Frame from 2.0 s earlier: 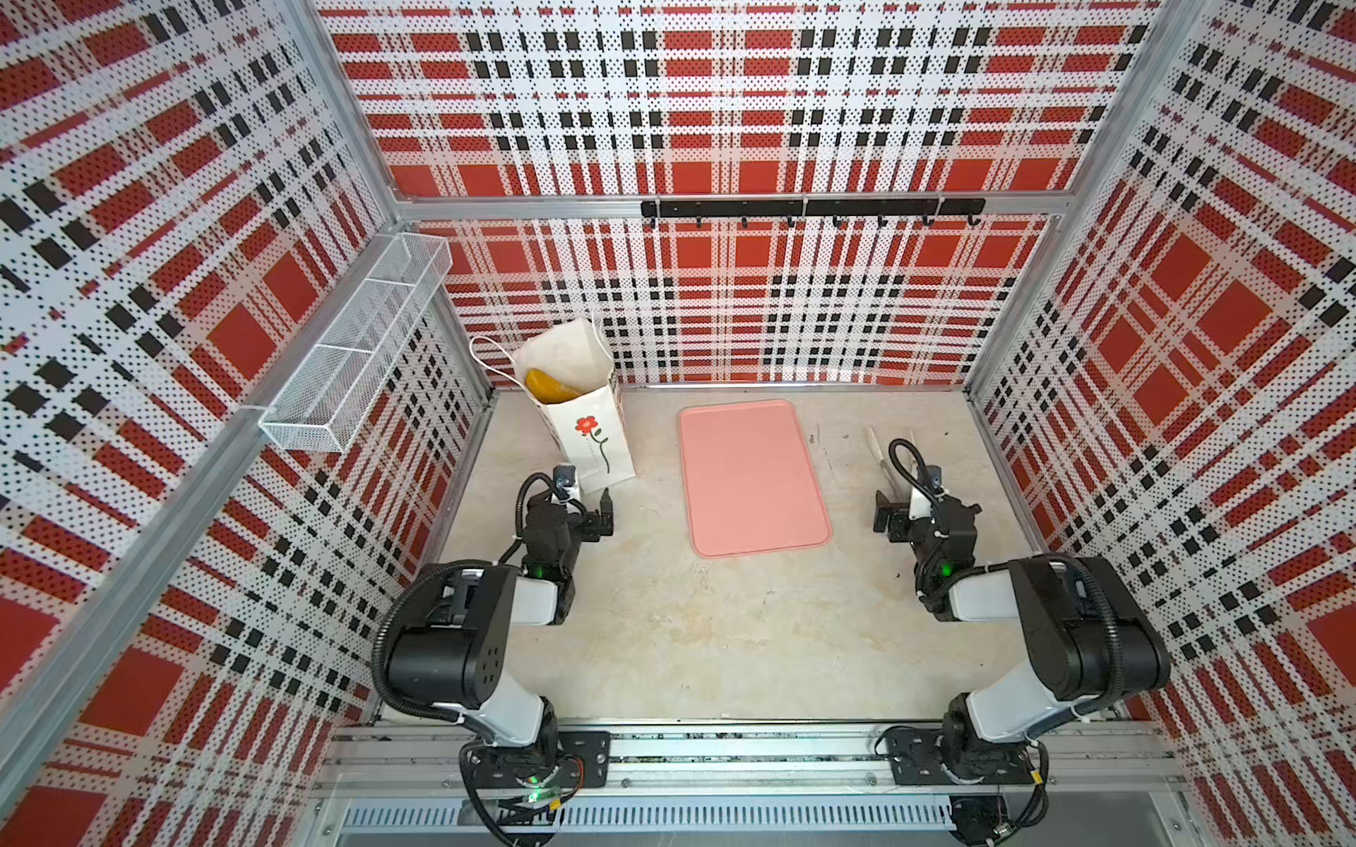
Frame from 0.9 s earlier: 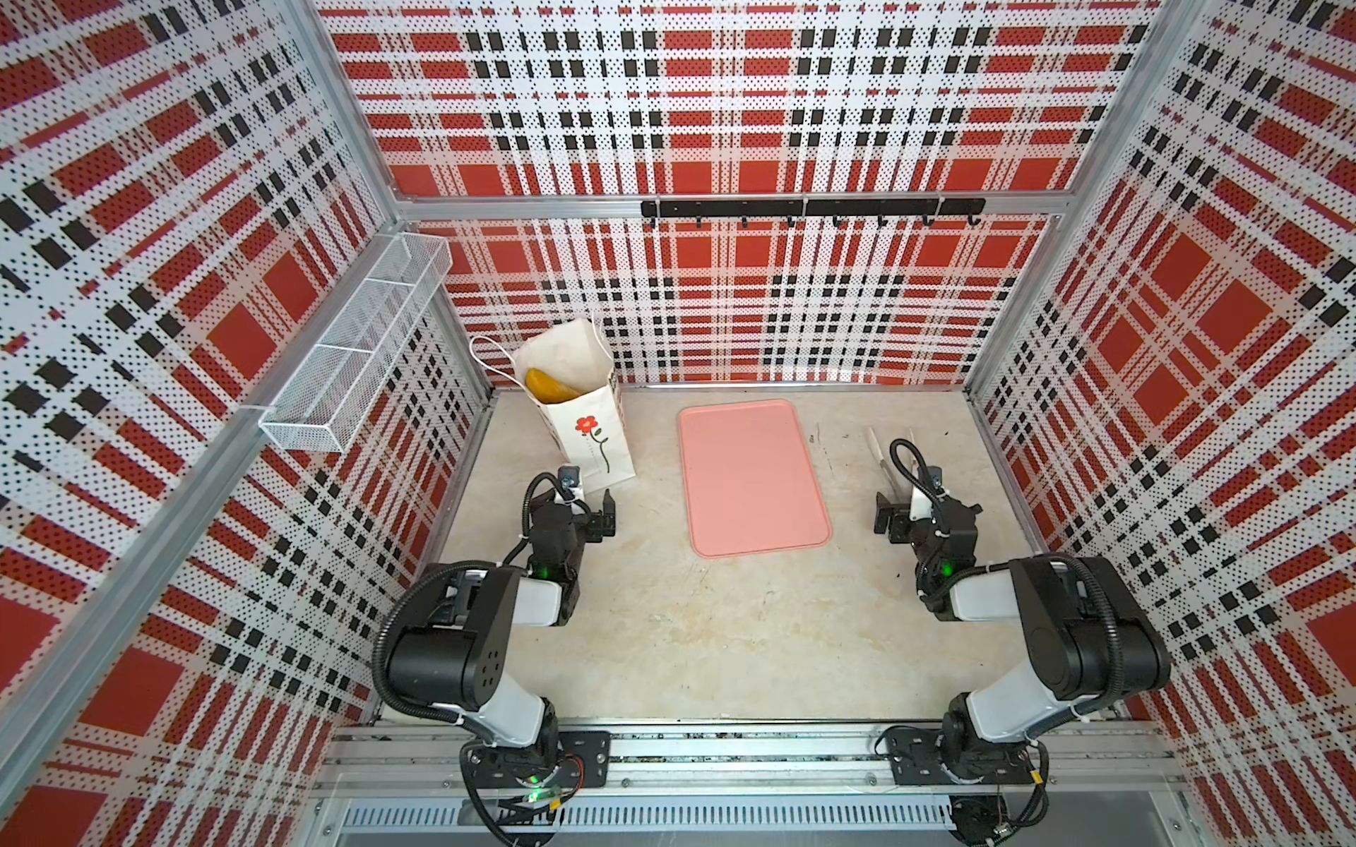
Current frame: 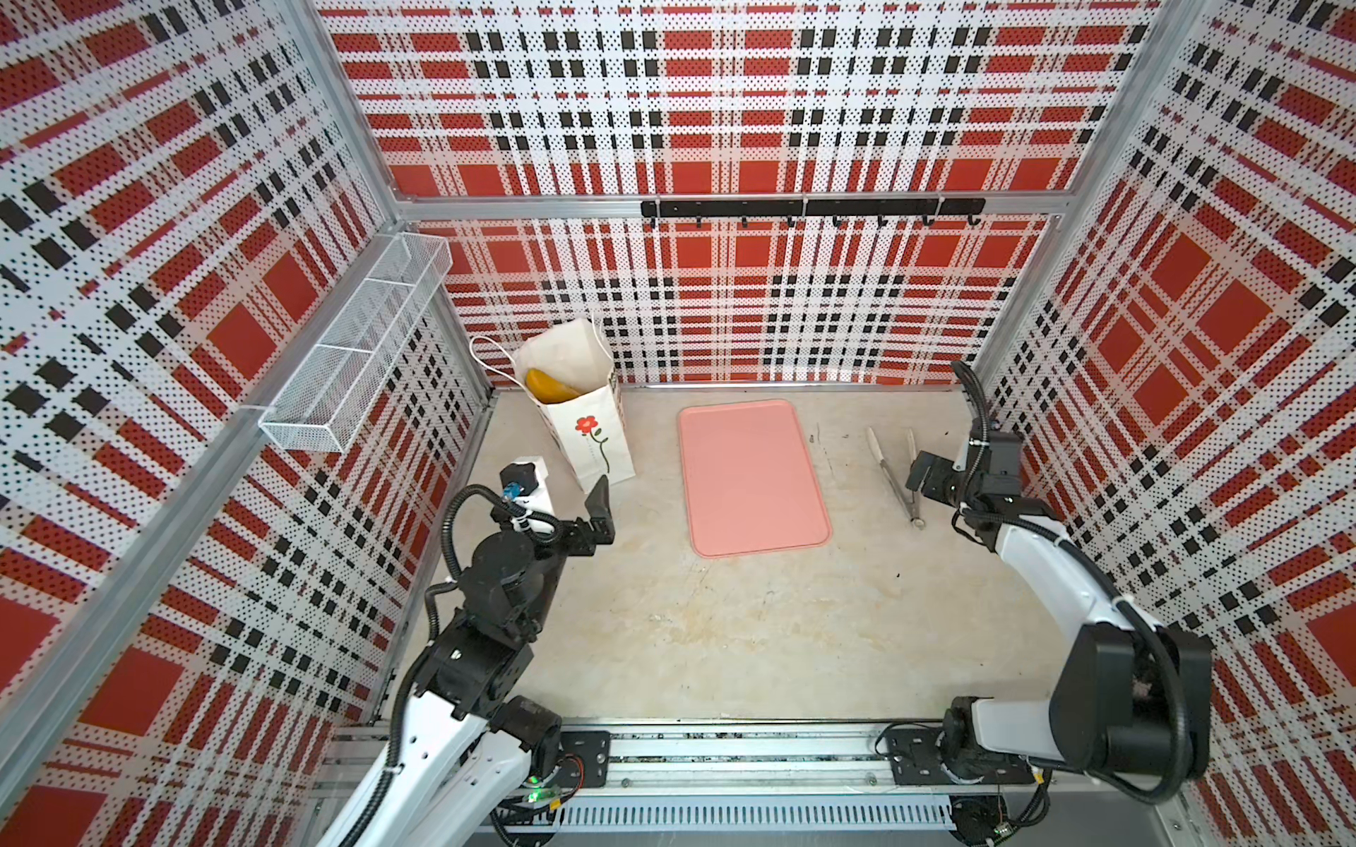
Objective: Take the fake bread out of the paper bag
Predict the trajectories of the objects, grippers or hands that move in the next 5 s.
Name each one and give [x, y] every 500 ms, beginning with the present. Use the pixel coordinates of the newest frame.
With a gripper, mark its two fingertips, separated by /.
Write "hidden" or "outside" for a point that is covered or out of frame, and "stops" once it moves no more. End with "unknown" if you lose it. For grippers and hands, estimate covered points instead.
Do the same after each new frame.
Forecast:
robot's left gripper: [543, 484]/[605, 483] [564, 541]/[622, 546] [574, 545]/[632, 553] [573, 545]/[630, 552] [576, 545]/[633, 554] [567, 549]/[625, 556] [564, 552]/[623, 560] [573, 551]/[631, 559] [570, 548]/[628, 556] [492, 449]/[563, 442] [471, 403]/[536, 394]
robot's right gripper: [914, 468]/[964, 485] [893, 497]/[942, 504] [888, 490]/[930, 492] [885, 495]/[918, 496] [890, 490]/[914, 490] [888, 479]/[927, 482] [881, 501]/[915, 505] [883, 485]/[911, 487] [898, 474]/[913, 477] [895, 467]/[912, 472] [875, 494]/[889, 500]

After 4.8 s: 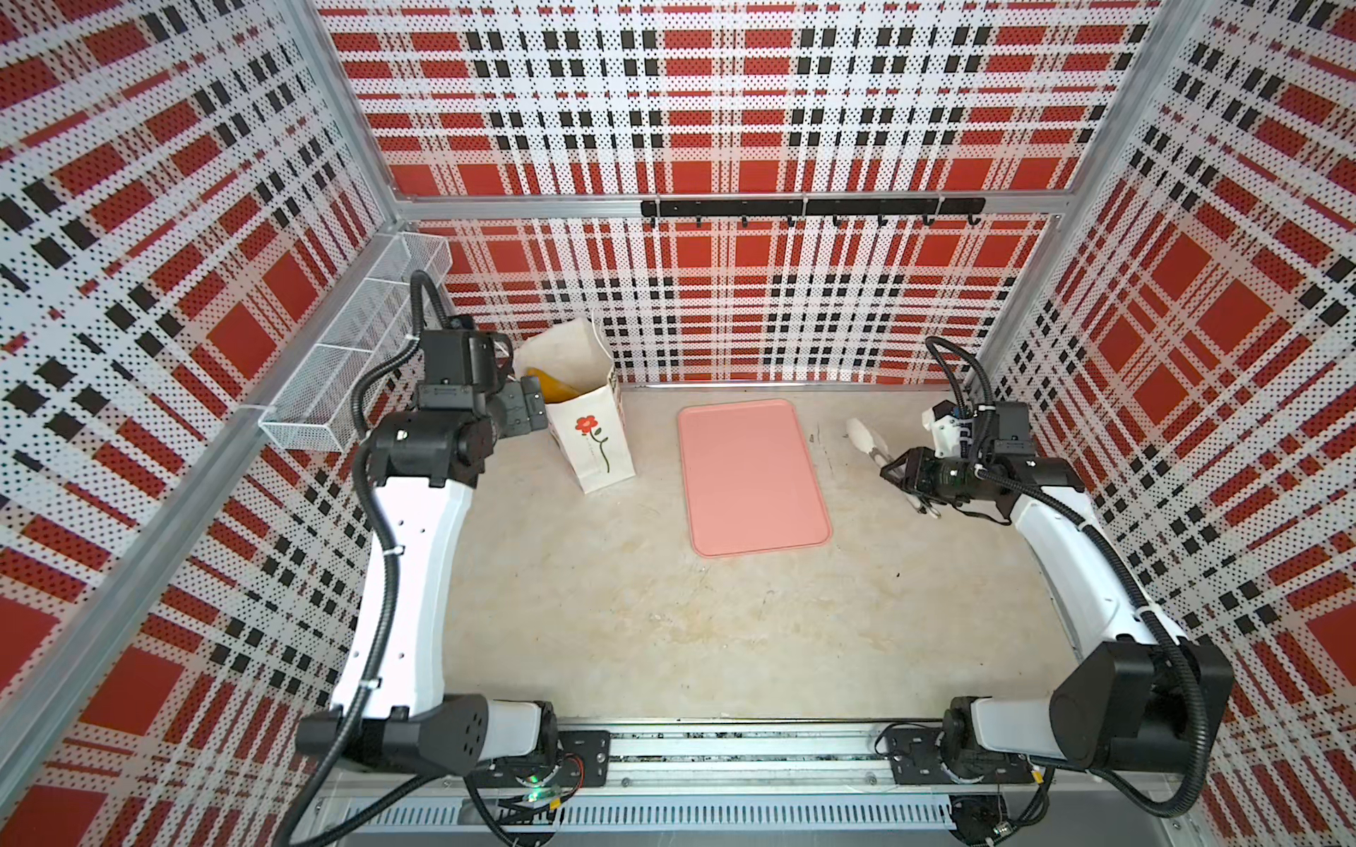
white-tipped metal tongs: [890, 464] [881, 502] [881, 527] [882, 532] [883, 536] stops
robot's left gripper: [458, 411]/[527, 399] [488, 401]/[543, 394] [497, 392]/[538, 381] [528, 393]/[544, 387] [536, 395]/[538, 395] [530, 392]/[531, 392] stops
robot's right gripper: [882, 475]/[897, 481] [874, 512]/[888, 517] [875, 535]/[890, 541] [877, 545]/[892, 551] stops

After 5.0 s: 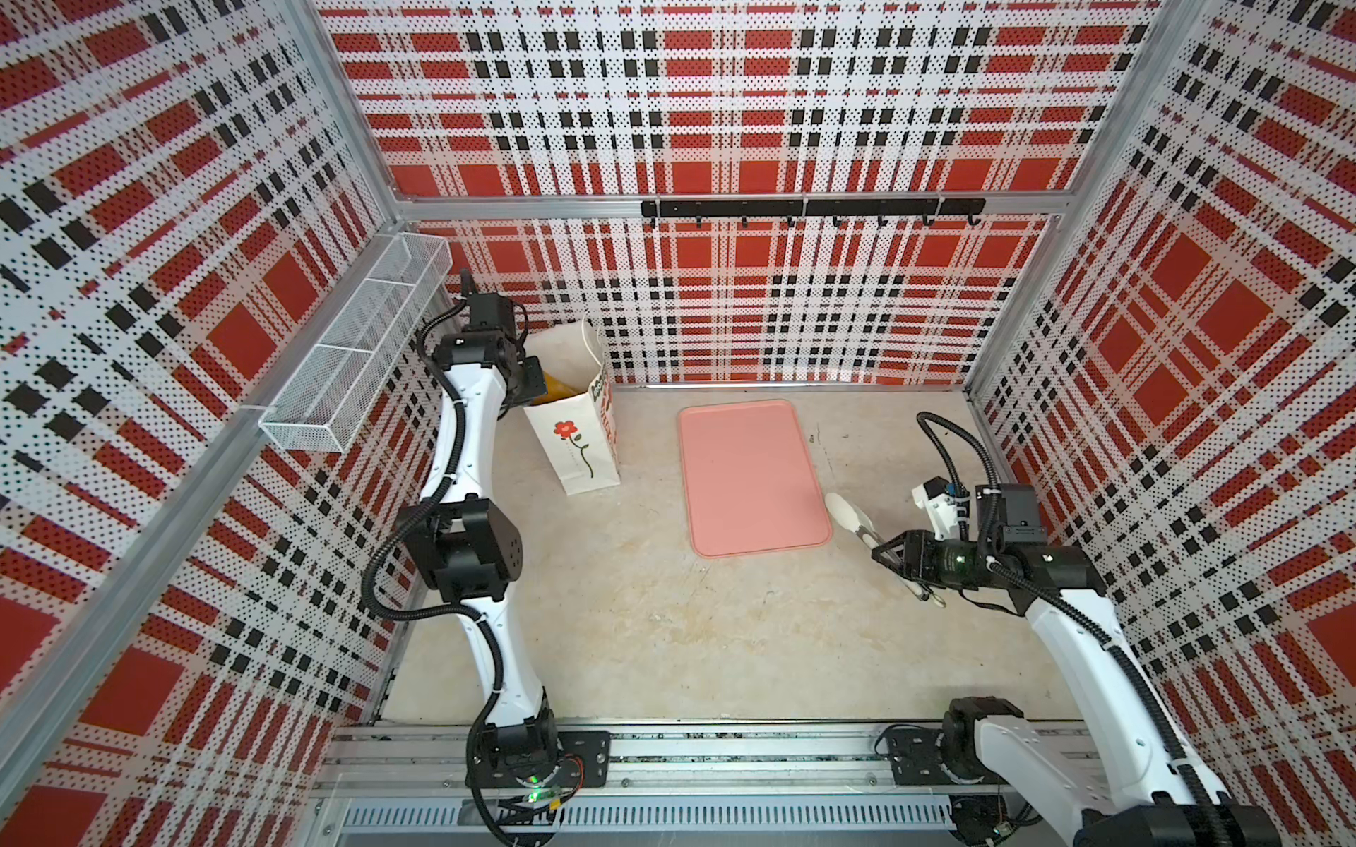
white floral paper bag: [570, 407] [564, 407] [558, 401] [584, 427] [595, 453] [591, 466] stops
white-tipped metal tongs: [879, 544] [881, 546] [883, 545] [887, 529] [856, 549] [787, 557] [726, 549] [703, 527] [692, 518] stops
long golden bread loaf: [564, 402] [555, 394] [553, 387] [614, 428] [641, 460] [638, 478] [634, 487] hidden hidden hidden hidden
robot's left gripper: [522, 395]/[522, 395] [505, 386]/[505, 386] [504, 365]/[504, 365] [556, 380]/[556, 380] [601, 447]/[601, 447] [589, 474]/[589, 474] [601, 493]/[602, 493] [607, 501]/[607, 501] [609, 501]/[609, 501] stops
robot's right gripper: [873, 555]/[887, 559] [875, 556]/[888, 561] [875, 556]/[888, 560] [880, 534]/[893, 538] [854, 557]/[866, 560] [772, 580]/[784, 581] [726, 560]/[736, 554] [706, 543]/[718, 535] [695, 534]/[708, 524] stops

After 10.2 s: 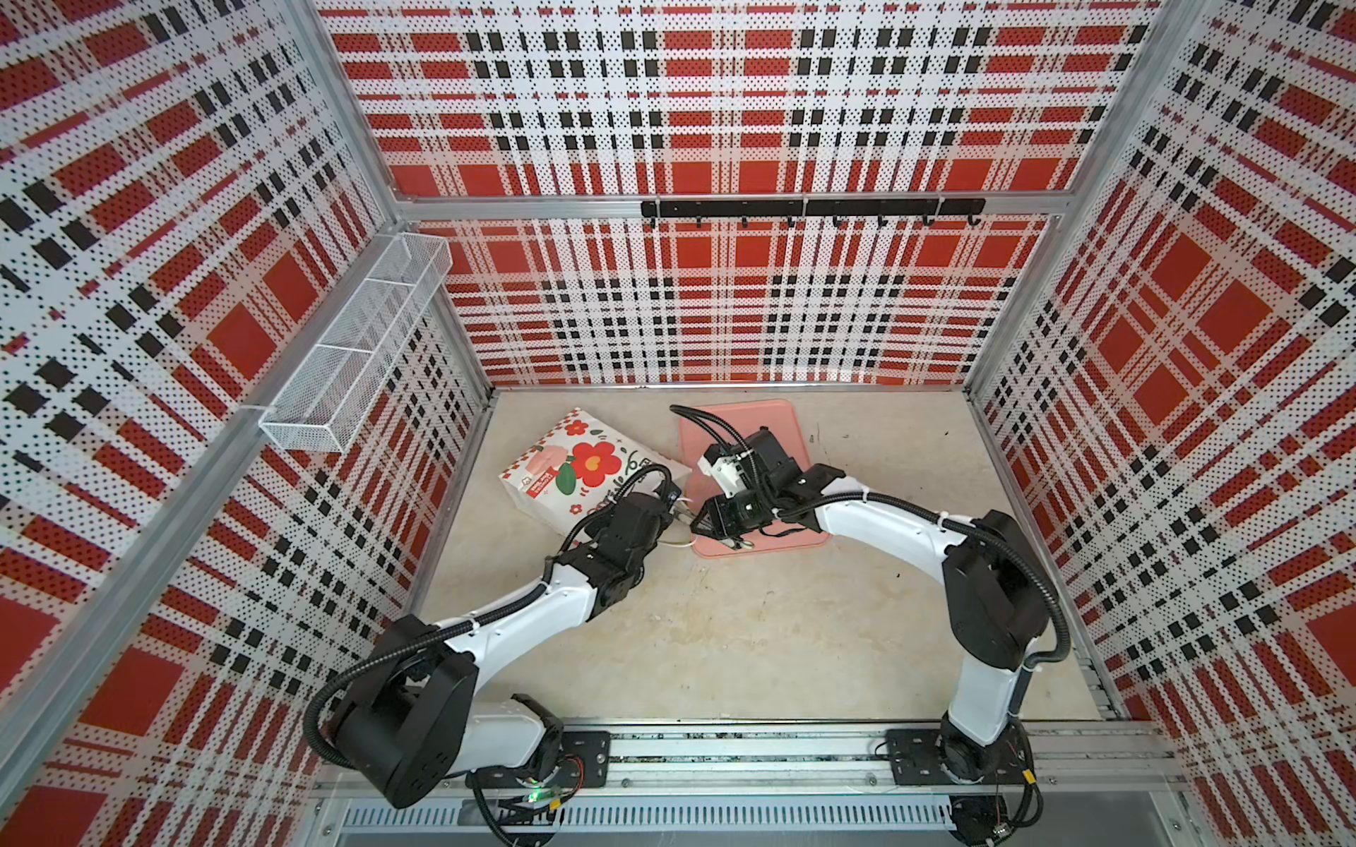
white-tipped metal tongs: [684, 510] [741, 558] [795, 569] [811, 495] [802, 474] [806, 473] [803, 478] [801, 491] [783, 520] [742, 524] [685, 511]
long golden bread loaf: hidden [681, 522] [732, 518] [778, 448] [780, 444] [787, 443] [781, 448] stops
robot's right gripper: [693, 530]/[705, 528] [742, 577]/[753, 573] [811, 590]/[825, 585] [818, 501]/[834, 498] [802, 480]/[816, 475] [807, 481]/[821, 475] [802, 493]/[822, 486] [801, 504]/[825, 496] [810, 517]/[834, 512] [721, 556]/[738, 554] [682, 525]/[698, 529]

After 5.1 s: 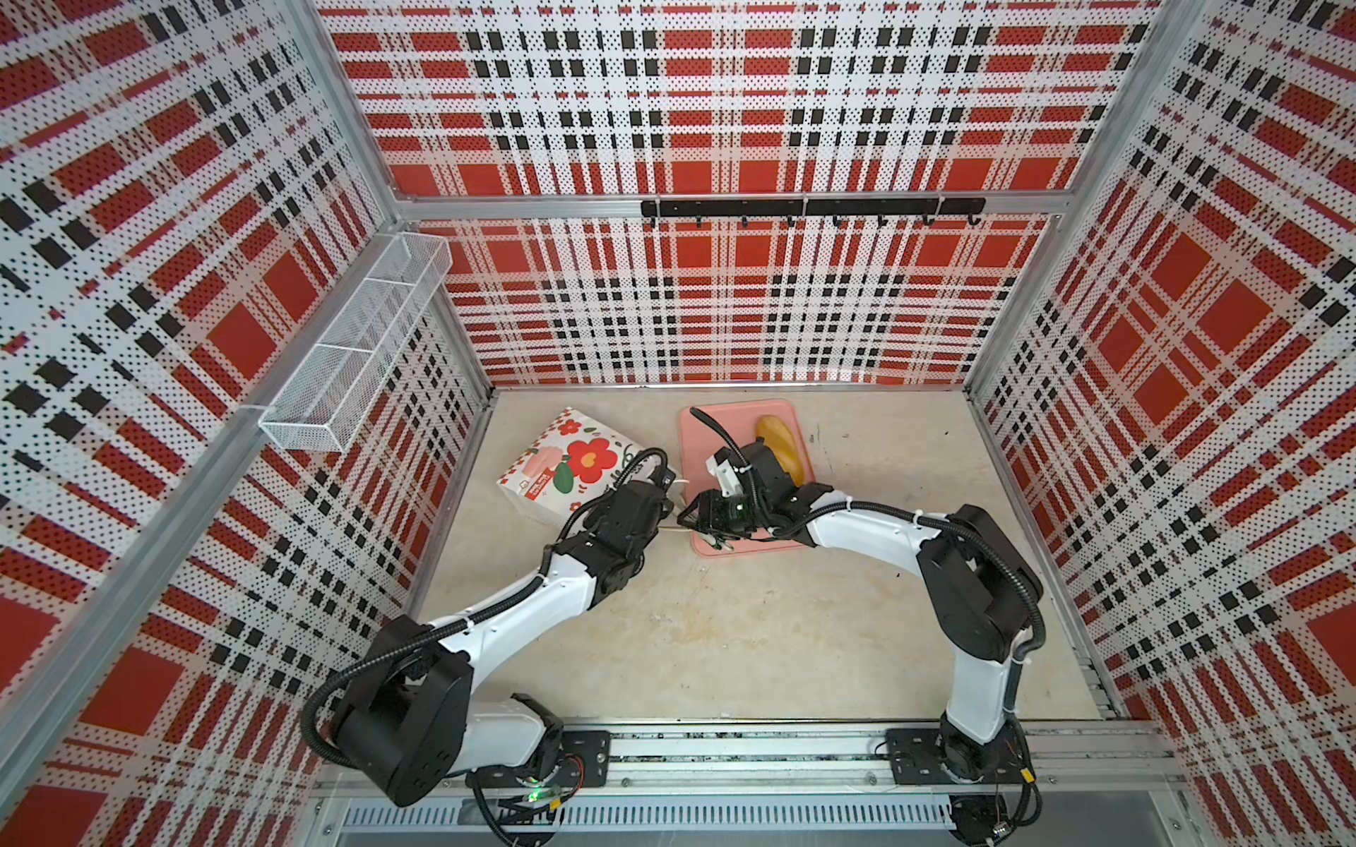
white-tipped metal tongs: [674, 508] [659, 498] [667, 504] [698, 526] [757, 550] [813, 556] [830, 560] [820, 558] [821, 553] [828, 542] [797, 550]
small round yellow bun: hidden hidden hidden hidden [716, 509] [774, 509] [799, 518] [787, 518] stops
robot's right gripper: [678, 521]/[695, 526] [667, 514]/[686, 519] [663, 527]/[670, 528] [697, 540]/[705, 541] [759, 573]/[767, 573] [823, 565]/[833, 566] [832, 568]/[841, 569] [818, 565]/[837, 568] [824, 569]/[849, 572] [818, 551]/[830, 552] [773, 556]/[782, 556]

